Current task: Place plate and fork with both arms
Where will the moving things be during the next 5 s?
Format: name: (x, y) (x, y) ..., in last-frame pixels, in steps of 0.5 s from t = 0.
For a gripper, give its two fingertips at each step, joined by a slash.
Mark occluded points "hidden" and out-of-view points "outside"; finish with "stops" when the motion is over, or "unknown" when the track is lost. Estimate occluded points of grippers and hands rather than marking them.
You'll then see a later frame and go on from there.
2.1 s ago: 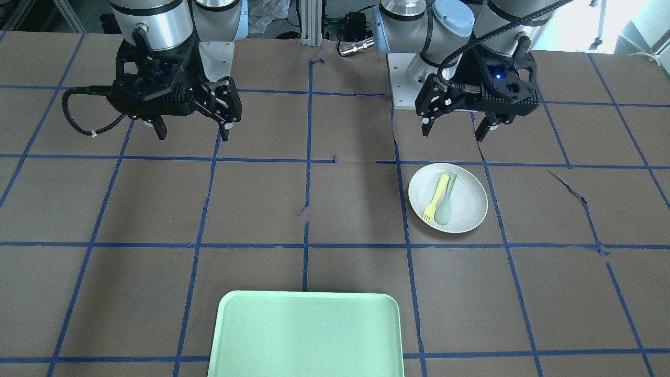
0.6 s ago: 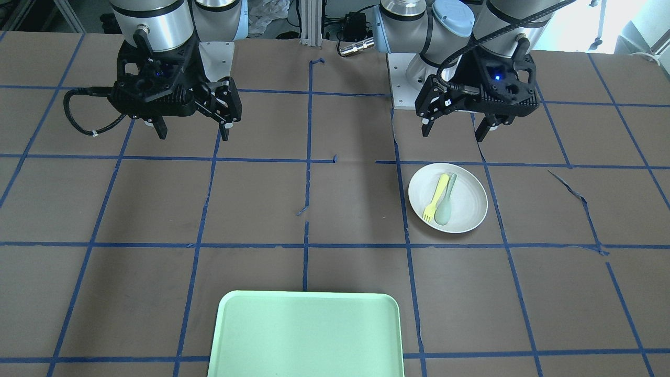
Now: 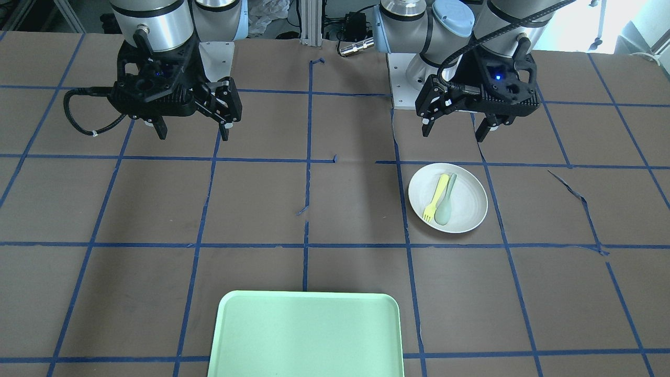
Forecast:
white round plate: (448, 198) (448, 198) (448, 198) (448, 198) (448, 198) (448, 198) (442, 211) (435, 228) (407, 265) (366, 315) (324, 364)
yellow plastic fork: (435, 198) (435, 198) (435, 198) (435, 198) (435, 198) (435, 198) (429, 212) (421, 230) (394, 266) (353, 316) (313, 366)
pale green spoon: (446, 201) (446, 201) (446, 201) (446, 201) (446, 201) (446, 201) (440, 214) (433, 230) (406, 265) (365, 313) (323, 361)
robot's left gripper: (475, 139)/(425, 135) (487, 153)/(442, 151) (497, 188)/(460, 186) (498, 195)/(469, 192) (490, 198)/(470, 196) (482, 200)/(478, 199) (483, 205)/(481, 205) (477, 218)/(476, 218) (451, 258)/(449, 258) (399, 321)/(397, 322) (363, 350)/(361, 351)

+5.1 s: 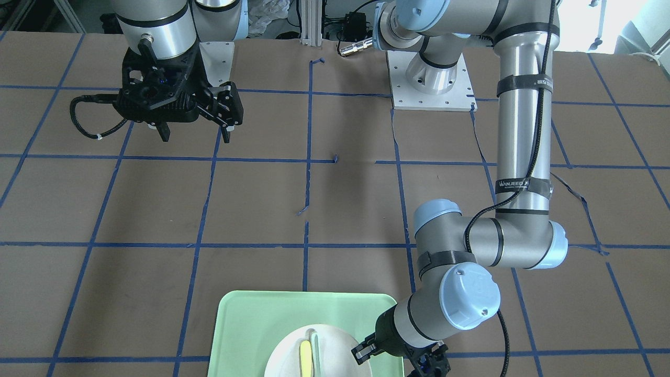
robot's left gripper: (360, 352)/(358, 353) (350, 355)/(348, 356) (367, 337)/(342, 351) (431, 280)/(391, 288) (469, 201)/(422, 207) (457, 145)/(407, 146) (452, 136)/(401, 134) (451, 136)/(400, 135) stops
robot's right gripper: (226, 140)/(171, 139) (226, 141)/(171, 139) (226, 141)/(171, 139) (226, 141)/(171, 139) (226, 140)/(170, 139) (225, 140)/(170, 139) (226, 139)/(170, 138) (225, 138)/(169, 137) (227, 153)/(171, 152) (248, 255)/(193, 257) (283, 333)/(236, 335)

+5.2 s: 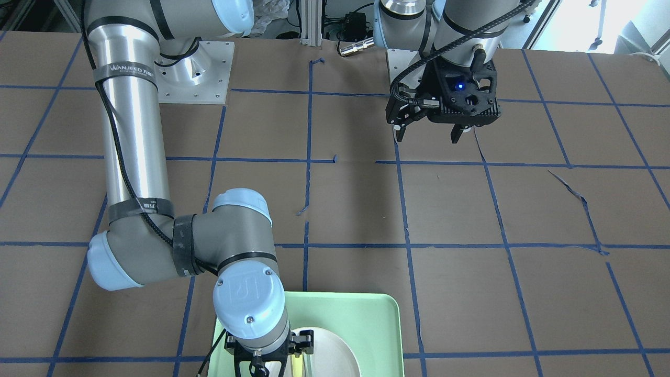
yellow plastic fork: (297, 376) hidden hidden hidden hidden hidden hidden (231, 363) (236, 361) stops
robot's right gripper: (296, 349)/(252, 349) (308, 364)/(274, 364) (304, 366)/(284, 367) (304, 366)/(290, 367) (301, 366)/(292, 367) (294, 366)/(289, 366) (263, 358)/(258, 359) (236, 347)/(231, 347) (244, 345)/(221, 345) (245, 307)/(198, 309) (211, 217)/(161, 219)

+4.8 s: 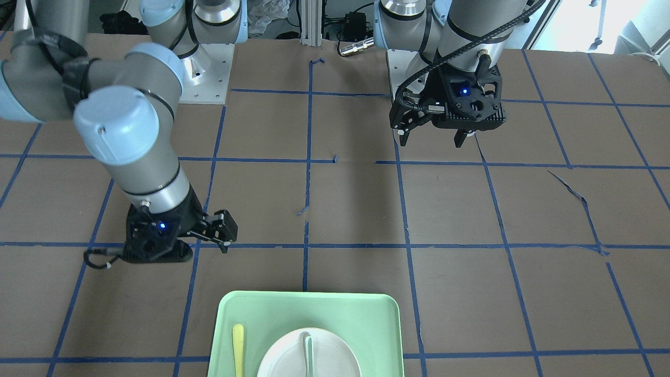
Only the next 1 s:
robot's right gripper: (227, 253)/(178, 255) (196, 164)/(144, 165) (187, 139)/(132, 139)

